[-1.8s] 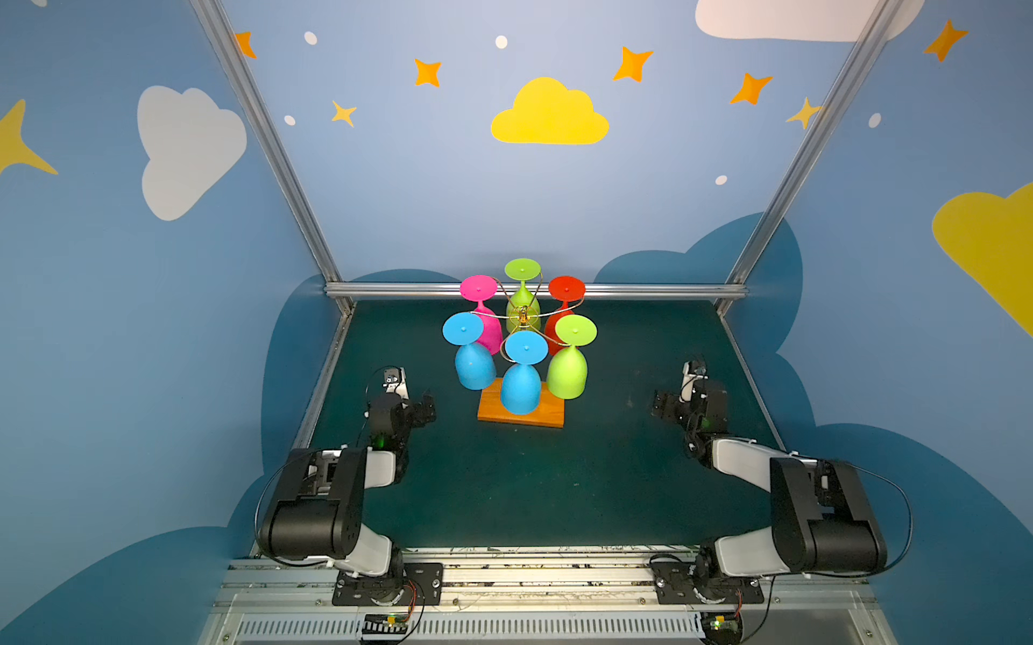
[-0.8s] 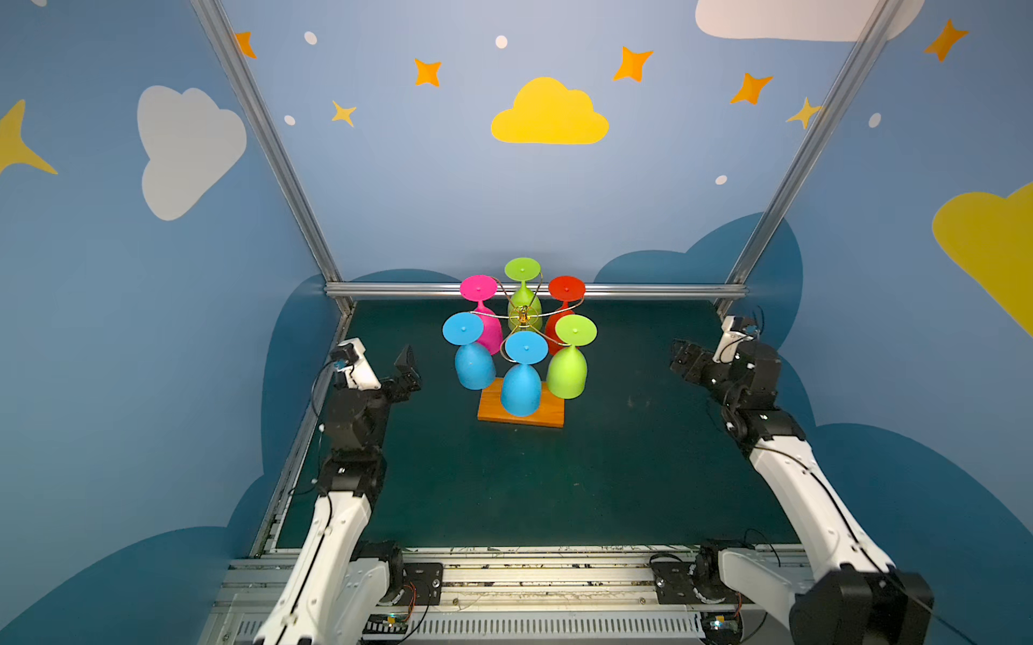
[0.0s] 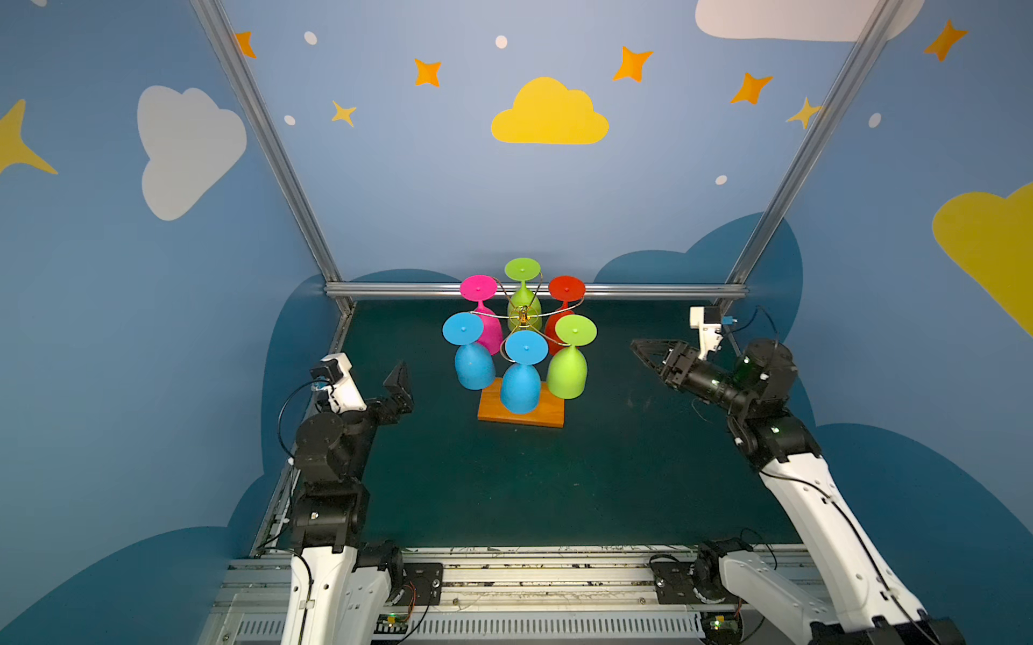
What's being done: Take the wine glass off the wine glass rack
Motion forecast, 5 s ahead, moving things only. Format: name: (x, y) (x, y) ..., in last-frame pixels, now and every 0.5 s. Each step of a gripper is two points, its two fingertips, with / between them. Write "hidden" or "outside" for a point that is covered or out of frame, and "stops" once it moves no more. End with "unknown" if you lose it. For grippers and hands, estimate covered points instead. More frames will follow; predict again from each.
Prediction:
green wine glass: (570, 358) (569, 358) (568, 354) (568, 347) (570, 347) (569, 350) (562, 356) (556, 360) (554, 349) (556, 339) (564, 338)
right gripper: (631, 342)/(634, 347) (595, 326)/(597, 335) (583, 326)/(588, 334) (582, 325)/(586, 330) (584, 324)/(588, 329) (584, 326)/(587, 330) (575, 333)/(579, 336) (566, 337)/(570, 341) (563, 328)/(568, 333) (568, 317)/(572, 322) (578, 315)/(581, 320)

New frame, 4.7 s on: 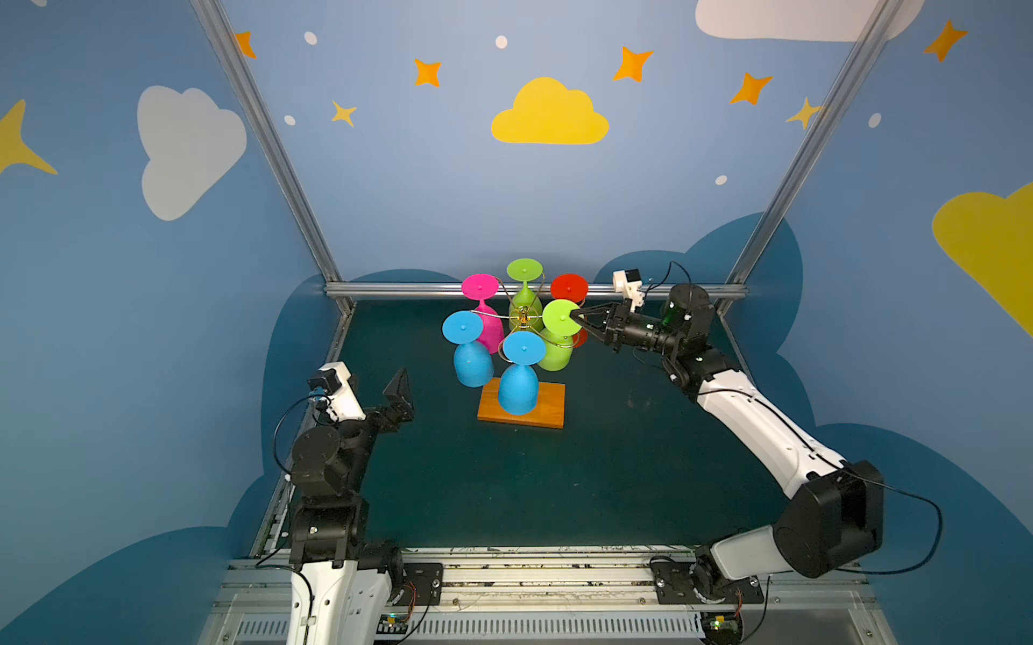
green wine glass: (557, 335) (569, 339) (588, 343) (617, 344) (627, 337) (606, 333) (587, 332) (579, 336) (573, 333) (568, 328) (566, 326)
left gripper: (405, 368)/(400, 371) (405, 368)/(400, 371) (414, 362)/(405, 363) (437, 348)/(417, 342) (498, 344)/(479, 334) (570, 345)/(560, 334) (583, 340)/(571, 332) (582, 336)/(573, 333) (575, 328)/(568, 328) (567, 319)/(561, 321) (562, 314)/(558, 317)
right gripper: (570, 313)/(573, 318) (583, 317)/(586, 322) (602, 324)/(605, 329) (630, 337)/(634, 340) (638, 340)/(643, 341) (614, 340)/(620, 339) (592, 339)/(599, 338) (588, 340)/(594, 337) (589, 352)/(603, 331) (590, 366)/(614, 322) (569, 358)/(596, 313)

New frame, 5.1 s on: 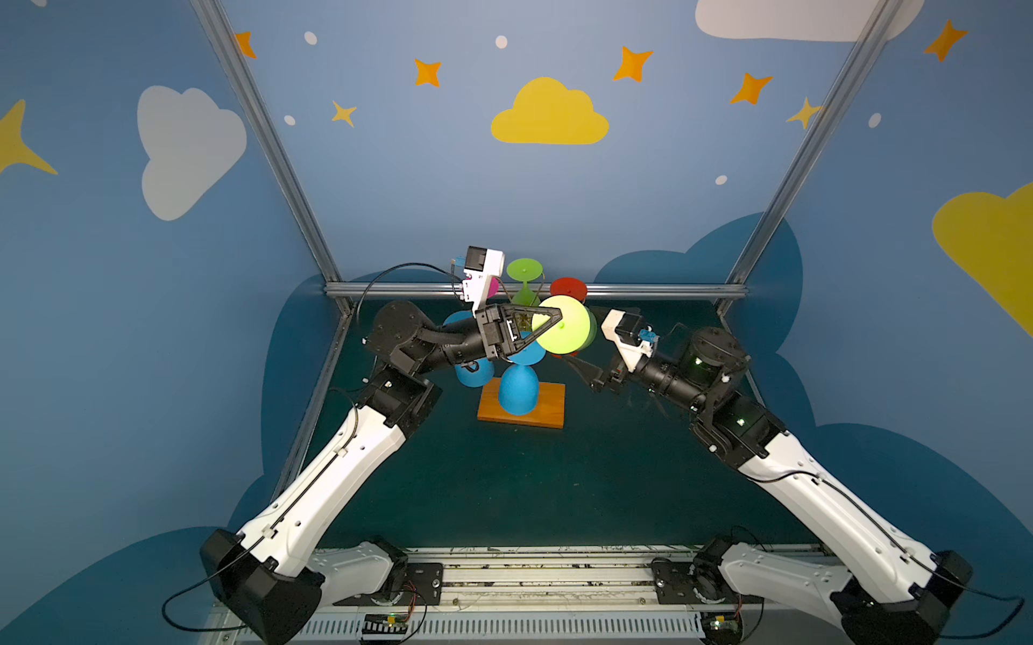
green wine glass: (566, 326) (568, 326) (577, 324) (598, 326) (608, 333) (589, 343) (581, 349) (581, 350) (585, 343) (564, 329) (550, 332)
left gripper: (562, 313)/(557, 316) (562, 313)/(557, 316) (551, 310)/(546, 315) (539, 318)/(525, 312) (543, 333)/(516, 298) (546, 334)/(537, 295) (546, 330)/(548, 308) (546, 321)/(544, 311) (530, 315)/(524, 309) (507, 308)/(500, 305) (496, 311)/(489, 308)
right gripper: (563, 355)/(591, 311) (560, 355)/(586, 313) (565, 352)/(595, 315) (579, 353)/(613, 324) (589, 362)/(620, 338) (575, 372)/(609, 348) (569, 379)/(603, 354) (569, 375)/(602, 352) (581, 370)/(612, 340) (619, 377)/(648, 342) (592, 361)/(620, 334)

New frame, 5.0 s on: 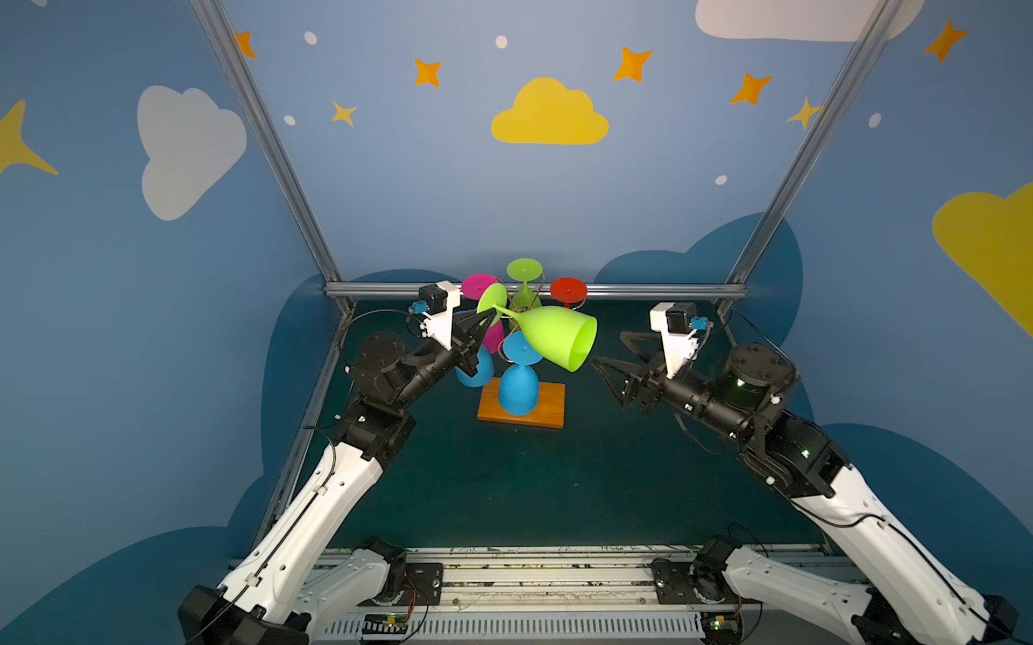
green wine glass: (550, 332) (544, 334) (542, 331) (548, 323) (570, 319) (600, 326) (630, 333) (636, 326) (625, 329) (618, 340) (616, 340)
left gripper: (496, 311)/(489, 308) (492, 311)/(486, 310) (491, 311)/(484, 310) (492, 315)/(484, 313) (483, 319)/(474, 319) (452, 315)/(444, 317) (421, 311)/(415, 315) (402, 308)/(397, 314) stops
right gripper: (592, 361)/(620, 334) (586, 334)/(612, 313) (575, 331)/(586, 322) (582, 324)/(589, 322) (604, 321)/(609, 319) (624, 324)/(629, 321) (645, 327)/(649, 324) (649, 316)/(654, 314) (633, 316)/(638, 314) (625, 327)/(630, 324) (623, 327)/(628, 321)

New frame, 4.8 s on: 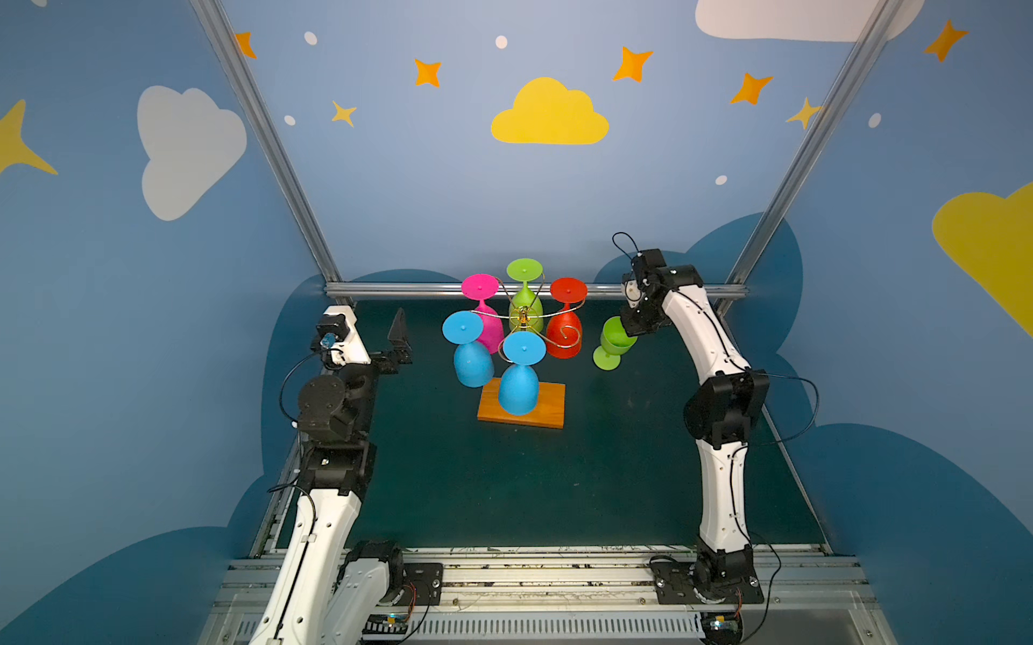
right gripper: (621, 327)/(626, 324) (626, 326)/(630, 316) (636, 318)/(641, 302) (645, 344)/(649, 337) (626, 376)/(630, 374) (568, 393)/(576, 391) (535, 382)/(544, 382) (527, 369)/(535, 372) (522, 360)/(530, 366) (526, 353)/(531, 358) (528, 351)/(533, 356)

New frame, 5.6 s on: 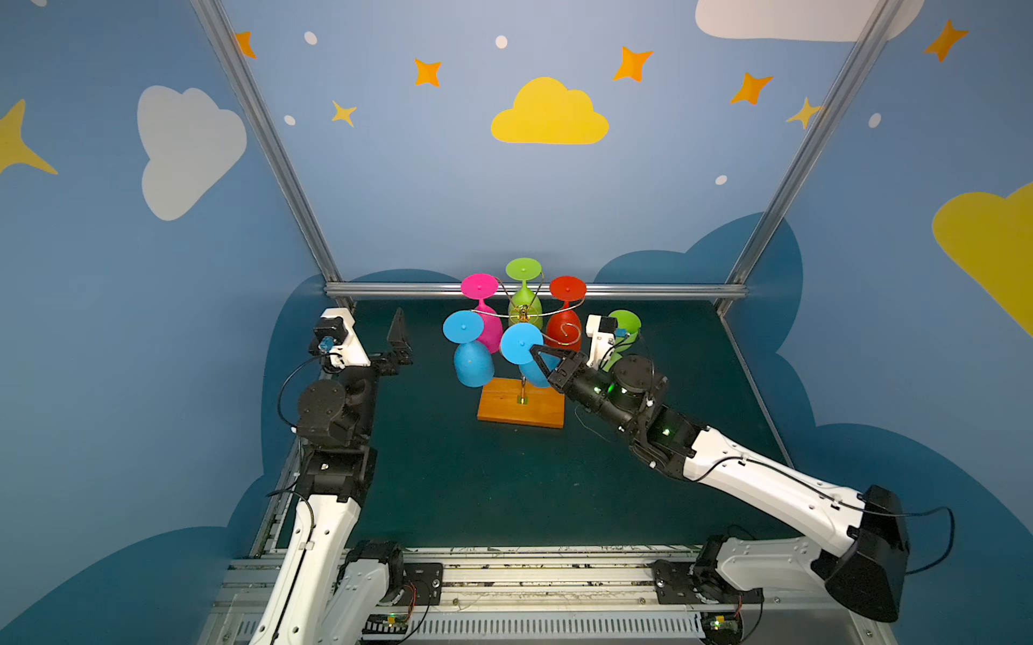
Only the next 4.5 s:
blue wine glass: (531, 355) (530, 358) (525, 362) (517, 364) stops

